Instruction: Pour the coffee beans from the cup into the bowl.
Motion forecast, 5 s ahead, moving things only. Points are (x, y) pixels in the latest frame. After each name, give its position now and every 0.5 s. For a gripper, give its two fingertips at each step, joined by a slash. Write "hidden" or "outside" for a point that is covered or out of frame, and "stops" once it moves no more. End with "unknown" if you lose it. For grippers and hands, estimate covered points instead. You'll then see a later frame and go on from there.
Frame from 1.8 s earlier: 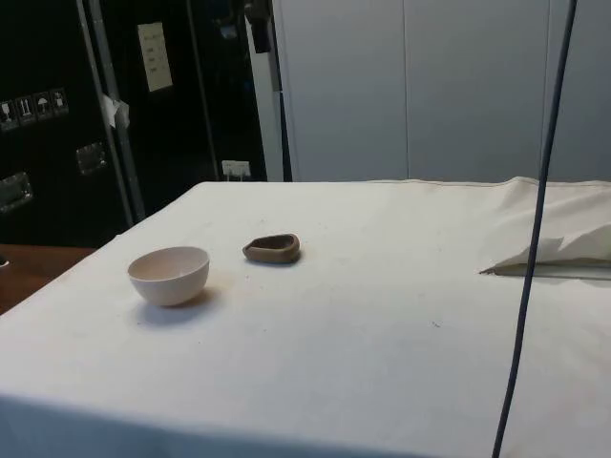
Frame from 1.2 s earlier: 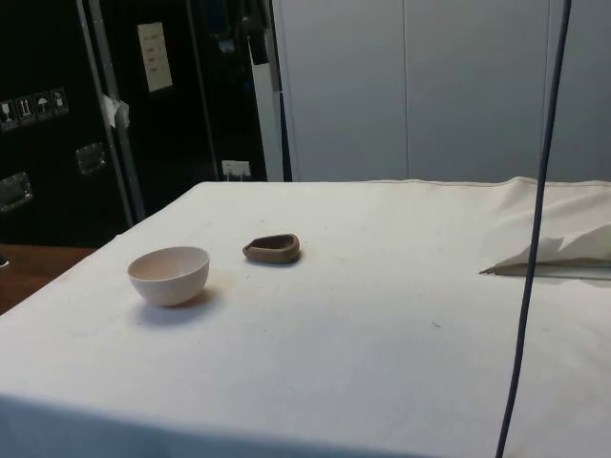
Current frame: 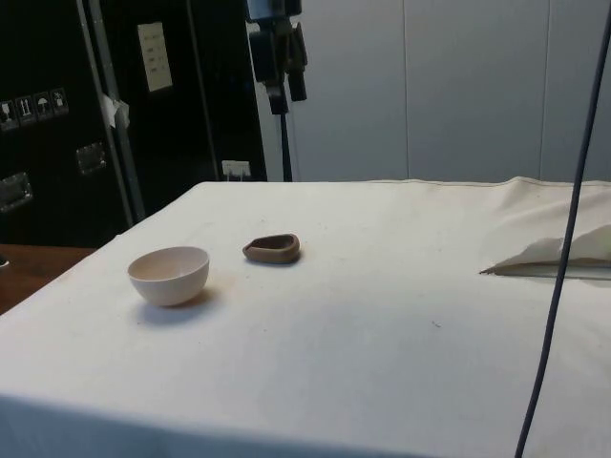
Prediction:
black two-finger gripper: (280, 114)/(299, 99) (276, 123)/(298, 108) (274, 125)/(299, 110) (274, 132)/(302, 116) (276, 151)/(305, 134) (275, 172)/(309, 154) (276, 187)/(315, 168) (277, 195)/(319, 176) (279, 202)/(323, 183) (279, 211)/(326, 192) (276, 218)/(325, 201)

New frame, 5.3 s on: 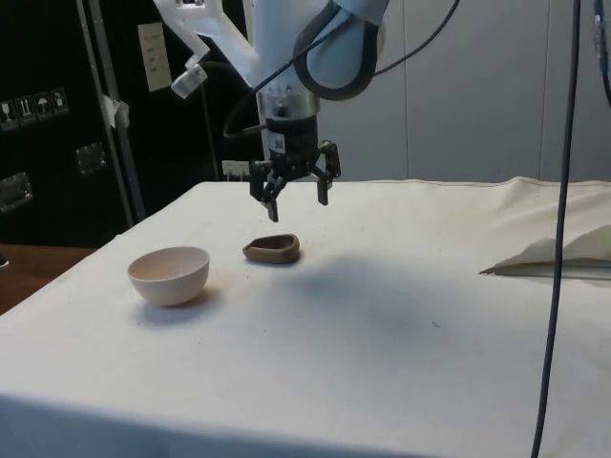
black two-finger gripper: (274, 221)/(324, 204) (273, 224)/(323, 208) (274, 227)/(325, 213) (274, 231)/(327, 218) (275, 234)/(328, 222) (277, 237)/(332, 228) (280, 240)/(335, 233) (281, 242)/(337, 236) (281, 244)/(336, 240) (284, 244)/(339, 241) (290, 245)/(336, 242)

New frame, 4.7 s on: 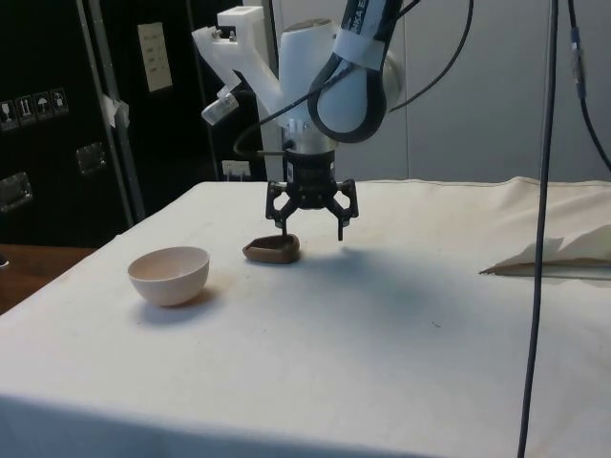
small brown spouted cup: (272, 249) (278, 248) (284, 247) (288, 246) (287, 243) (277, 226) (268, 205) (261, 187) (258, 172) (254, 164) (251, 158)
black two-finger gripper: (285, 243)/(341, 240) (293, 246)/(332, 244) (300, 248)/(324, 247) (306, 250)/(317, 249) (305, 247)/(315, 246) (297, 229)/(308, 228) (287, 207)/(299, 206) (282, 189)/(293, 186) (278, 172)/(289, 169) (275, 164)/(286, 161) (272, 158)/(282, 156)

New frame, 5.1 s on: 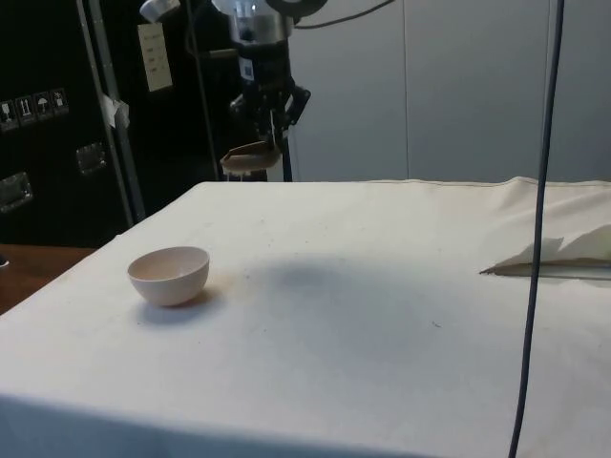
small brown spouted cup: (250, 157) (246, 157) (240, 159) (229, 162) (218, 165) (210, 168) (201, 171) (195, 174) (192, 177) (191, 179) (186, 178)
black two-finger gripper: (271, 157)/(281, 155) (266, 156)/(276, 153) (260, 156)/(268, 153) (247, 158)/(255, 154) (235, 160)/(242, 156) (225, 162)/(231, 158) (216, 165)/(221, 160) (209, 168)/(214, 163) (204, 171)/(209, 166) (203, 173)/(208, 168) (196, 171)/(200, 167)

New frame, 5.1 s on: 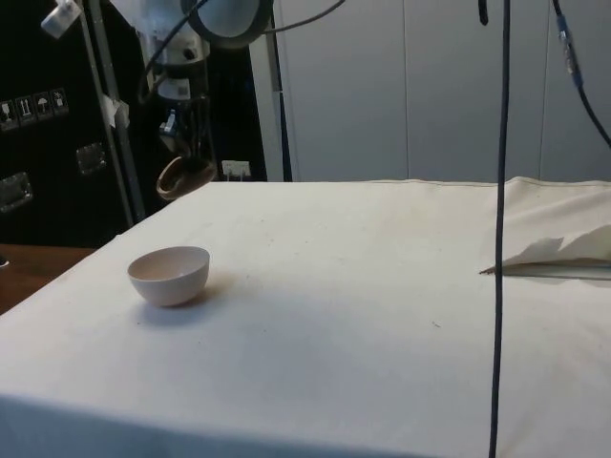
small brown spouted cup: (185, 177) (185, 176) (183, 179) (180, 182) (177, 184) (172, 185) (167, 185) (163, 186) stops
black two-finger gripper: (195, 171)/(199, 166) (192, 168)/(196, 163) (187, 171)/(191, 166) (182, 175)/(185, 169) (176, 177)/(180, 171) (171, 178)/(174, 171) (165, 178)/(169, 172) (160, 179)/(163, 172) stops

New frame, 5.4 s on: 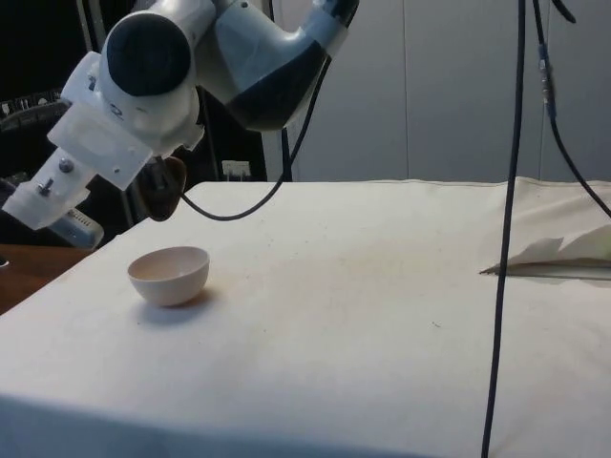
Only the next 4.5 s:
small brown spouted cup: (160, 188) (157, 195) (151, 197) (146, 196) (148, 194) (149, 189) (151, 186) (152, 182) (154, 179) (156, 176)
black two-finger gripper: (160, 182)/(162, 174) (156, 186)/(156, 178) (149, 187)/(148, 178) (143, 185)/(140, 176) (144, 181)/(140, 174) (144, 177)/(139, 169) (144, 173)/(139, 166) (144, 170)/(139, 163) (145, 167)/(139, 161) (148, 165)/(141, 159)

